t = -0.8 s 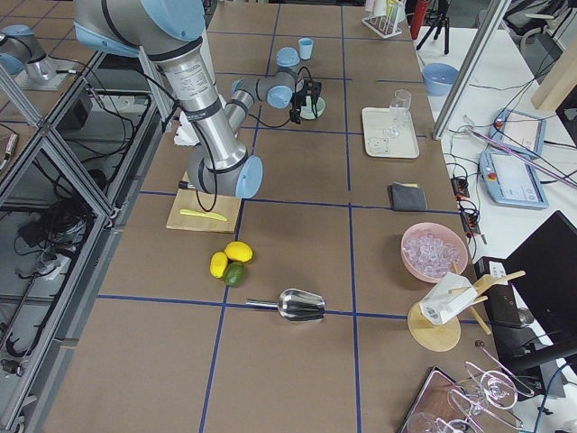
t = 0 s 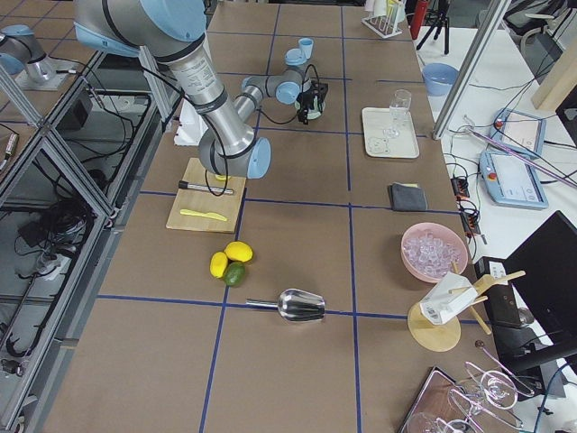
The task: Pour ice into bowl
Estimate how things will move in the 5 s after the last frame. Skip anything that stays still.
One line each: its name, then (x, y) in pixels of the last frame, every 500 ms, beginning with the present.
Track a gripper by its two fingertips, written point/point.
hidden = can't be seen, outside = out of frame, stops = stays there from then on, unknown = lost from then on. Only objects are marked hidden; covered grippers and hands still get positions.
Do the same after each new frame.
small pale green bowl: (312, 107) (312, 107) (316, 114) (322, 124) (322, 150) (317, 185) (312, 218) (310, 222) (308, 226) hidden hidden
robot's right gripper: (311, 110)/(305, 123) (308, 114)/(305, 123) (309, 114)/(308, 114) (314, 127)/(314, 128) (318, 169)/(318, 170) (308, 214)/(308, 215) (310, 231)/(310, 232) (307, 236)/(307, 237) (308, 228)/(306, 241) (317, 227)/(314, 253) (317, 261)/(321, 292)

